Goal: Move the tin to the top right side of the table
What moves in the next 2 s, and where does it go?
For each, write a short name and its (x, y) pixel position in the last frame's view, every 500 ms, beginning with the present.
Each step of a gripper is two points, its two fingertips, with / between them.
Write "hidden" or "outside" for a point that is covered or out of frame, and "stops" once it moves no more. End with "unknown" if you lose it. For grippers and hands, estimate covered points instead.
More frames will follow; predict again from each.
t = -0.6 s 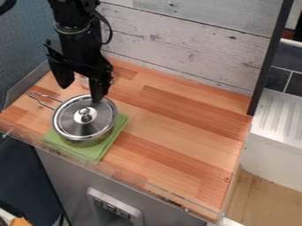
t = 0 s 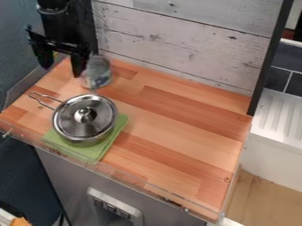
round tin can: (95, 72) (94, 72) (94, 72) (122, 78) (173, 90)
black robot gripper: (46, 68)/(77, 77) (29, 60)/(59, 66) (32, 63)/(60, 69) (71, 74)/(99, 81) (117, 88)/(144, 98)

